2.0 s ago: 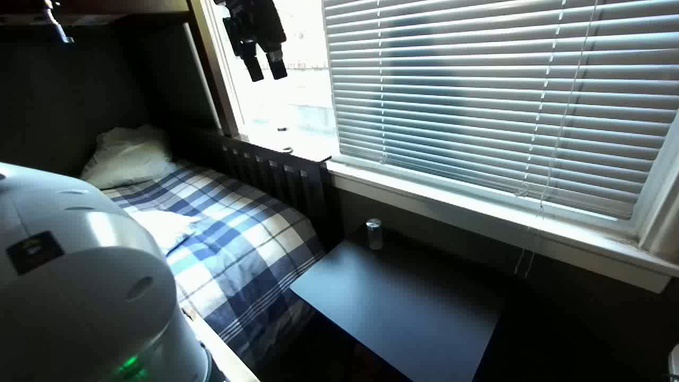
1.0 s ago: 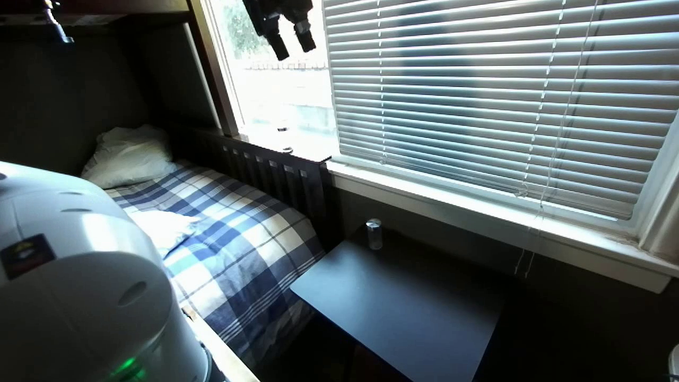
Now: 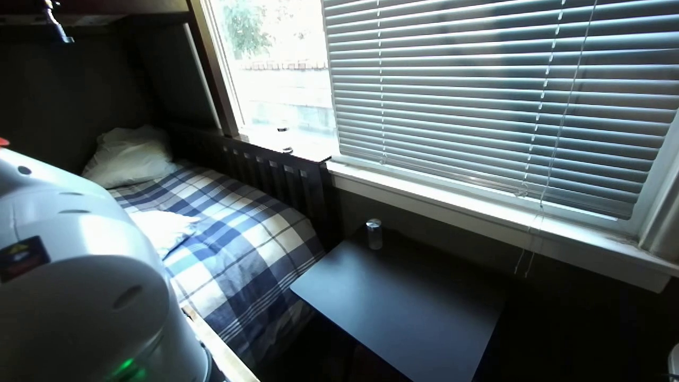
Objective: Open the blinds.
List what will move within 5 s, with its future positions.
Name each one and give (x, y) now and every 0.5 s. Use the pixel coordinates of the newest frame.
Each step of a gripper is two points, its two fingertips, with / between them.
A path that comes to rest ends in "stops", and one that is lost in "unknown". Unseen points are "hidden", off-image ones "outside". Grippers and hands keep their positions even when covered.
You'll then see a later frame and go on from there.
white slatted blinds: (493, 90) (493, 90) (493, 90) (493, 90) (493, 90) (493, 90) (495, 90) (492, 88) (489, 85) (492, 70) (499, 47)
white pull cord: (558, 139) (558, 139) (558, 139) (558, 139) (558, 139) (558, 139) (558, 139) (559, 143) (560, 146) (559, 152) (558, 160)

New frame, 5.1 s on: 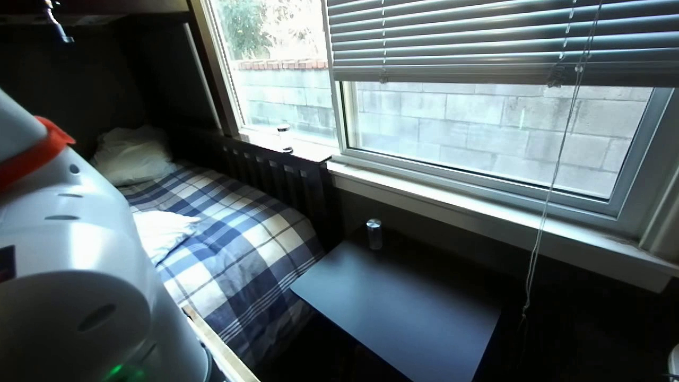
white slatted blinds: (501, 40) (447, 15) (372, 6) (375, 5) hidden hidden hidden hidden hidden hidden hidden
white pull cord: (558, 162) (562, 178) (562, 189) (557, 190) (561, 197) (574, 212) (581, 235) (588, 263) (600, 272) (602, 273) (601, 278)
gripper: outside (607, 41)/(606, 41) (595, 79)/(593, 79) (595, 74)/(593, 74) (588, 110)/(587, 110) (589, 184)/(587, 184) (577, 235)/(576, 235) (581, 279)/(580, 279) (602, 289)/(601, 289) stops

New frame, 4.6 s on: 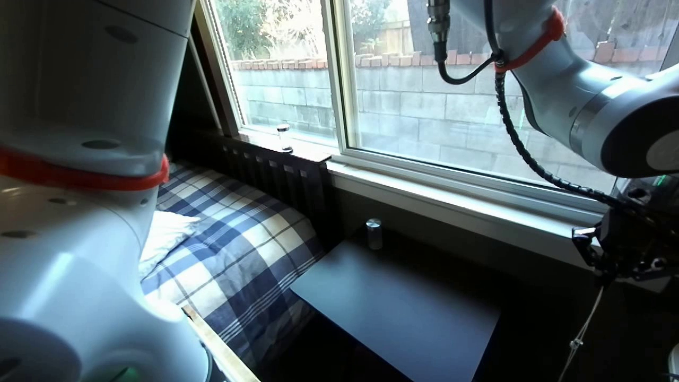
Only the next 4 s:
white pull cord: (602, 273) (600, 279) (603, 285) (613, 290) (605, 274) (572, 203) (551, 160) stops
gripper: (602, 287)/(601, 287) (599, 286)/(597, 286) (597, 330)/(595, 329) (608, 361)/(607, 360) (607, 369)/(587, 361) (607, 361)/(553, 335) (588, 290)/(530, 261) (566, 262)/(508, 234) (564, 262)/(505, 234)

